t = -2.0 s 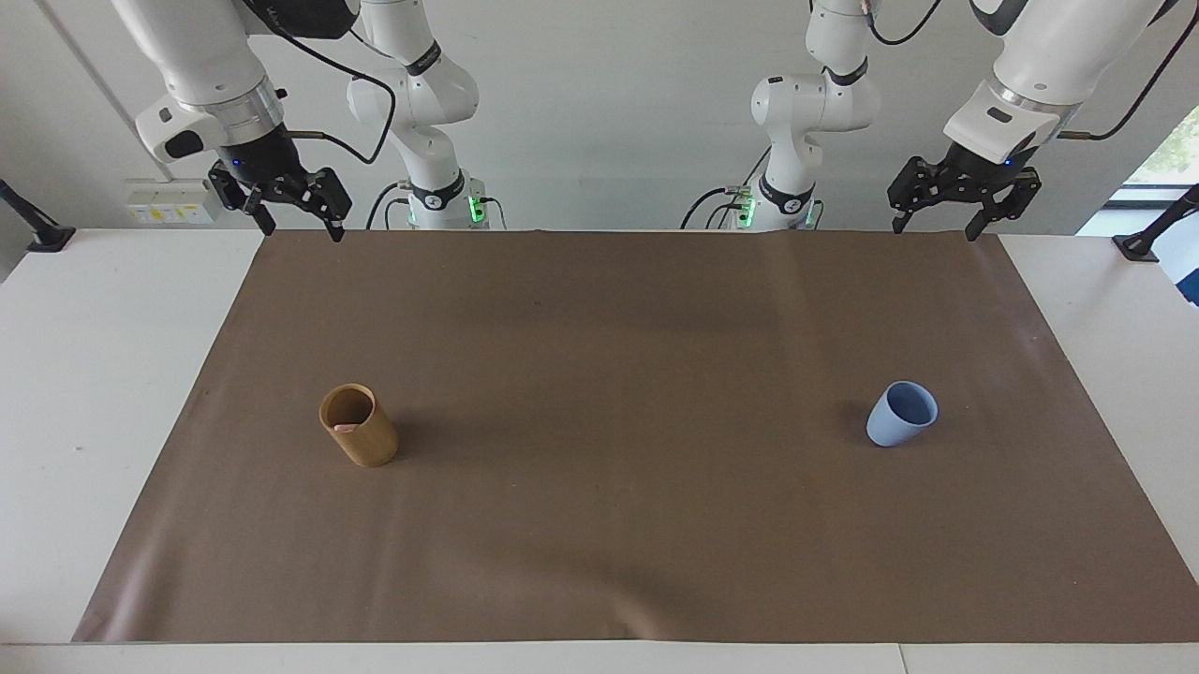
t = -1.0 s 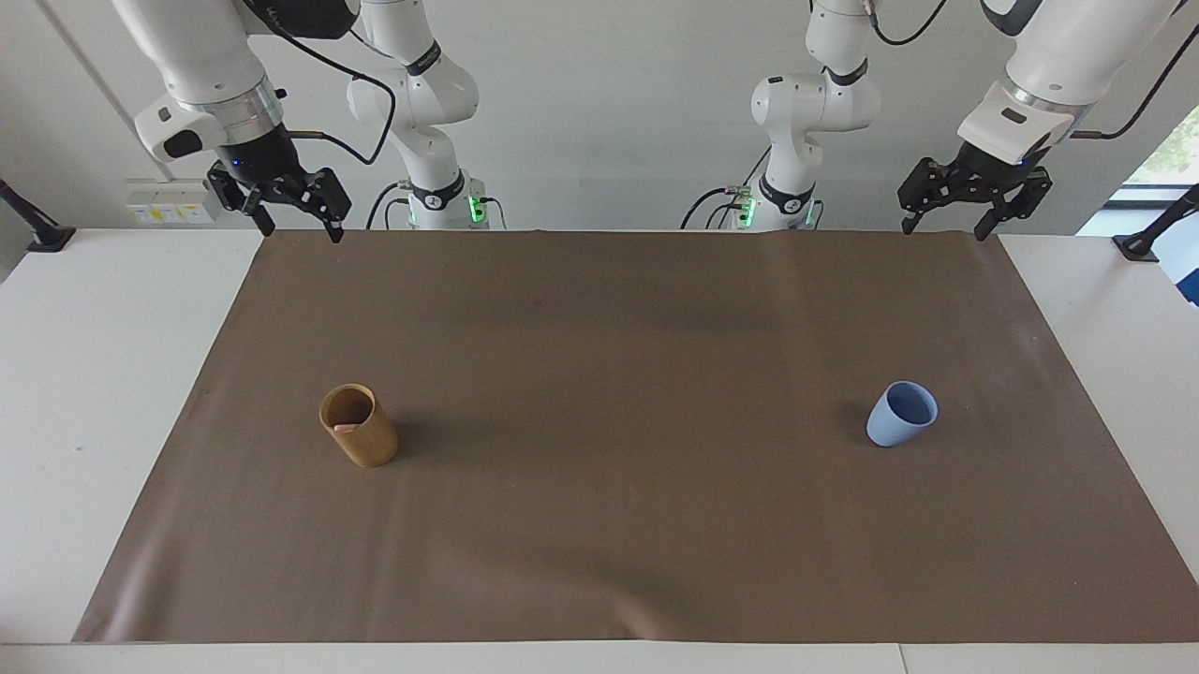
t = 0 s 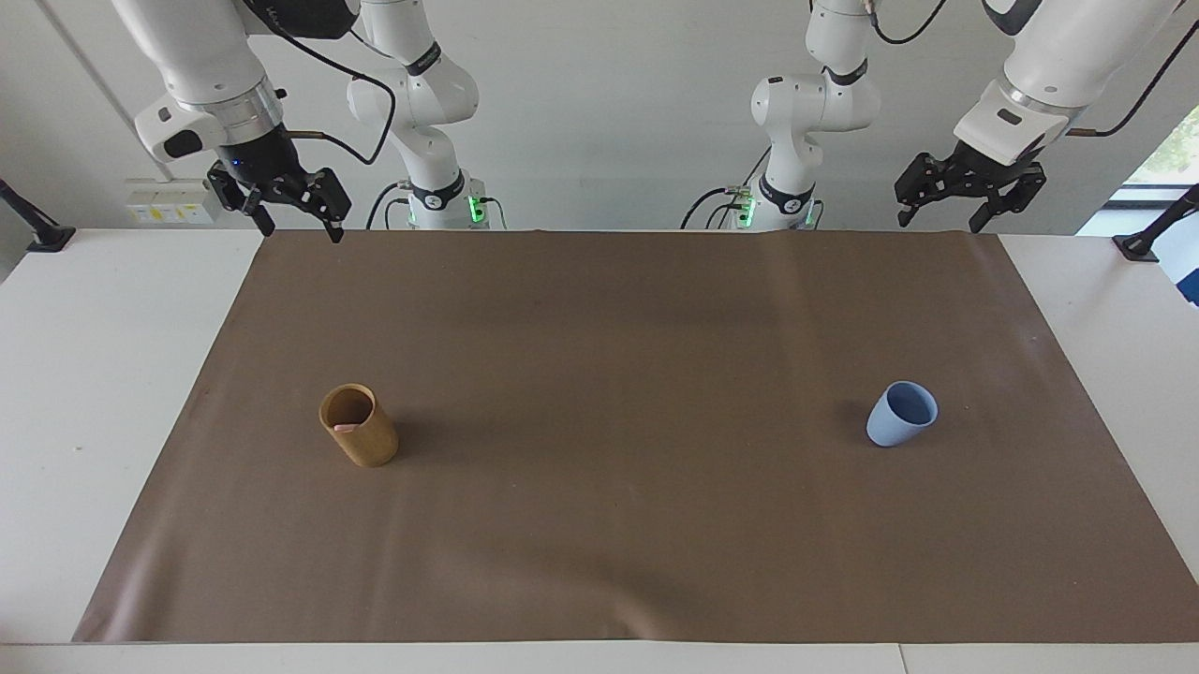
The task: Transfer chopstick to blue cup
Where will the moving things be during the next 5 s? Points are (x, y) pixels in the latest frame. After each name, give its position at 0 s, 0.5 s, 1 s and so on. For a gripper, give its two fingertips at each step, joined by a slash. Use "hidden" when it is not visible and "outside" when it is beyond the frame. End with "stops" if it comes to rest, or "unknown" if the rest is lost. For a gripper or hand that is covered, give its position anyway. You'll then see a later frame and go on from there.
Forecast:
blue cup: (901, 414) (901, 414) (901, 414) (901, 414) (901, 414) (901, 414) (901, 414) (891, 412) (833, 407) (739, 388) (641, 351)
robot's left gripper: (908, 222)/(974, 227) (923, 225)/(990, 229) (932, 238)/(1001, 246) (930, 313)/(996, 321) (939, 369)/(1000, 376) (908, 403)/(961, 409) (910, 414)/(933, 416) (913, 417)/(916, 417) (851, 410)/(854, 410) (732, 382)/(735, 382) (658, 348)/(661, 348)
robot's right gripper: (272, 232)/(336, 238) (272, 232)/(336, 238) (272, 232)/(337, 238) (272, 232)/(336, 238) (272, 232)/(336, 238) (272, 232)/(336, 238) (272, 232)/(336, 238) (271, 235)/(336, 239) (267, 249)/(336, 245) (268, 283)/(339, 271) (283, 386)/(354, 363)

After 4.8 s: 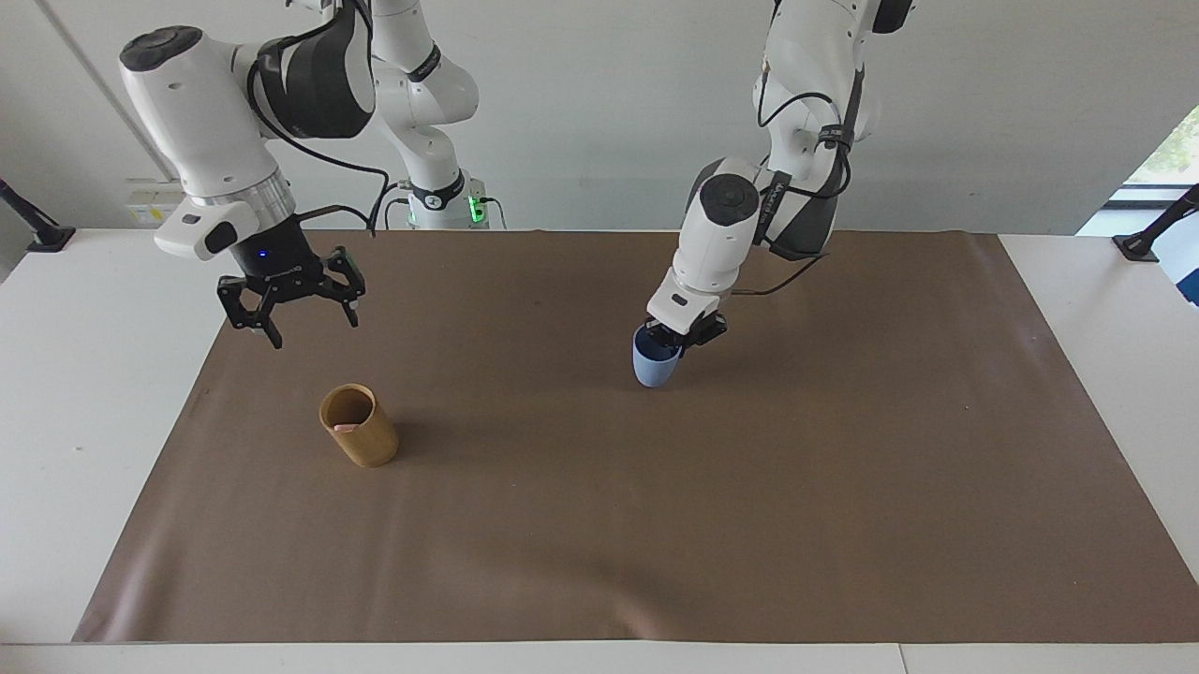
blue cup: (656, 358) (624, 343) stops
pink chopstick: (348, 427) (348, 427) (348, 427) (348, 427) (348, 423) (349, 404) (353, 357) (418, 320) (582, 297) (629, 314) (629, 323)
robot's left gripper: (685, 362)/(687, 361) (641, 340)/(643, 340) (620, 340)/(647, 340) (627, 344)/(678, 342) (693, 321)/(746, 321) (805, 294)/(864, 299) (906, 255)/(976, 261) (909, 236)/(979, 242) stops
robot's right gripper: (282, 337)/(352, 318) (294, 425)/(362, 401) (305, 449)/(372, 426) (328, 450)/(356, 440) (339, 446)/(345, 444) (331, 410)/(337, 408) (350, 330)/(357, 328) (460, 308)/(466, 305) (599, 289)/(605, 286) (648, 310)/(654, 307) (650, 324)/(655, 322)

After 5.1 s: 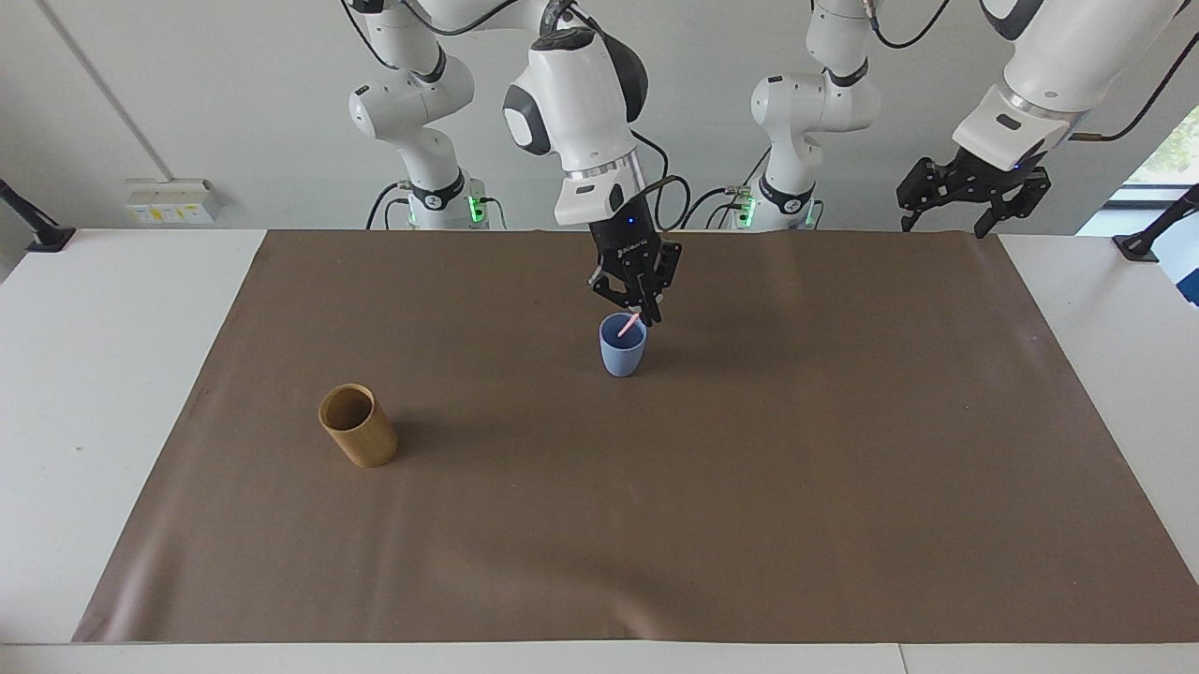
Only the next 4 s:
robot's right gripper: (650, 325)/(655, 323) (644, 330)/(665, 319) (600, 334)/(657, 310) (446, 291)/(515, 279) (342, 249)/(412, 247) (288, 224)/(354, 229) (279, 225)/(347, 230) (282, 215)/(351, 219) (280, 215)/(349, 219)

